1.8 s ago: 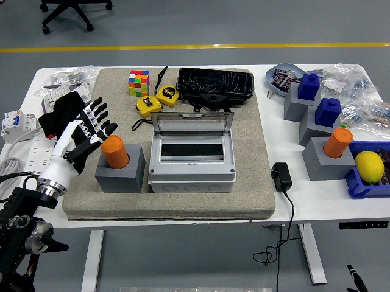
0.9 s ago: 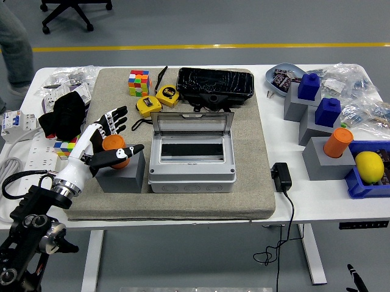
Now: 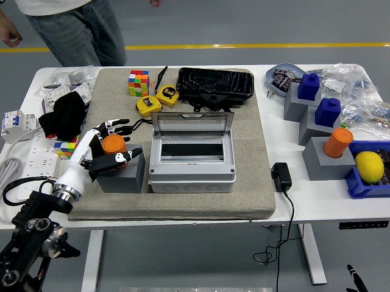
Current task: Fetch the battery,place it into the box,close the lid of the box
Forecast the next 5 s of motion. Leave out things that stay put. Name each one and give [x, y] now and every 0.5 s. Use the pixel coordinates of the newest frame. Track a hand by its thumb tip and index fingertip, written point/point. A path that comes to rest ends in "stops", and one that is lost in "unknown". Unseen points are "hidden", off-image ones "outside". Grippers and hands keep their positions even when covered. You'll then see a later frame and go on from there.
orange cylindrical battery: [115, 152] [115, 152] [115, 152] [115, 151] [114, 151] [115, 153] [113, 153] [111, 153] [108, 150] [101, 143] [111, 134]
left robot hand: [141, 150]/[129, 121] [141, 151]/[129, 123] [141, 151]/[130, 126] [143, 151]/[131, 130] [143, 150]/[129, 137] [146, 151]/[128, 143] [145, 149]/[126, 142] [144, 146]/[124, 142] [140, 142]/[120, 137] [134, 132]/[112, 129] [147, 134]/[127, 124]
human hand on the left: [21, 39]/[15, 46] [60, 47]/[54, 52] outside [168, 10]/[161, 15] [171, 23]/[165, 29] stops
human hand on the right: [151, 2]/[155, 7] [154, 50]/[157, 58] [189, 108]/[184, 125] [186, 108]/[184, 125] [187, 102]/[185, 126] stops

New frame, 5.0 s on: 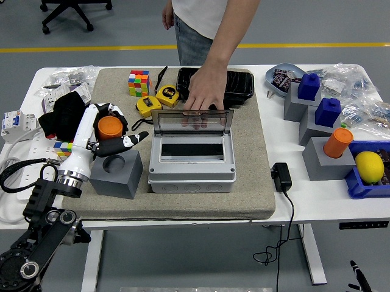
orange cylindrical battery: [111, 134] [152, 140] [186, 149] [198, 151] [197, 144] [195, 142] [191, 141] [190, 140] [192, 142] [194, 153] [195, 156]
left robot hand: [147, 134]/[127, 124] [188, 150]/[171, 131] [220, 167]/[205, 137] [229, 169]/[215, 136] [226, 160]/[214, 132] [223, 158]/[211, 133] [219, 157]/[207, 132] [222, 154]/[207, 130] [226, 157]/[208, 132] [227, 157]/[219, 128] [228, 153]/[220, 123]

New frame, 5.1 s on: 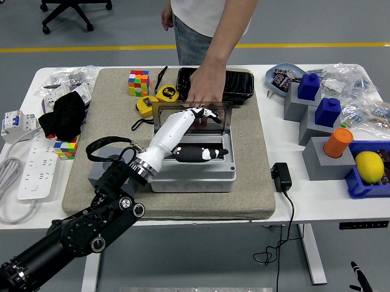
transparent hinged box lid: [192, 118] [192, 120] [192, 120] [192, 120] [192, 120] [192, 120] [192, 123] [192, 124] [191, 128] [192, 144] [193, 150]
left robot hand: [228, 152]/[220, 122] [234, 142]/[224, 112] [233, 125]/[221, 92] [214, 105]/[196, 66] [208, 115]/[186, 81] [213, 126]/[192, 100] [222, 133]/[201, 110] [223, 142]/[204, 112] [217, 145]/[196, 119] [219, 160]/[198, 134] [224, 152]/[204, 126]

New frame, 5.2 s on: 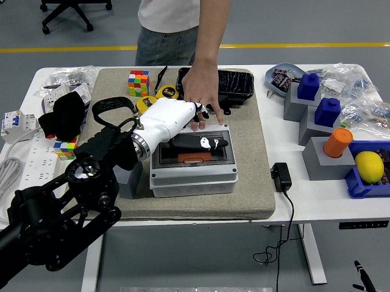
left robot hand: [227, 143]/[207, 117] [154, 75]/[153, 51] [98, 62]/[111, 44] [75, 78]/[98, 75] [84, 82]/[108, 82] [76, 77]/[101, 79] [77, 80]/[104, 83] [79, 82]/[106, 85] [78, 82]/[105, 85] stops
right robot hand: [356, 262]/[353, 285] [356, 261]/[352, 285] [354, 260]/[351, 284] [352, 259]/[350, 283] [349, 254]/[347, 277] [352, 255]/[350, 279] [356, 269]/[355, 291] [363, 278]/[361, 291] [373, 282]/[369, 291] [353, 281]/[355, 291] [348, 273]/[349, 291]
human hand on the right: [186, 100]/[184, 127] [102, 78]/[98, 94] outside outside outside outside outside outside outside outside outside

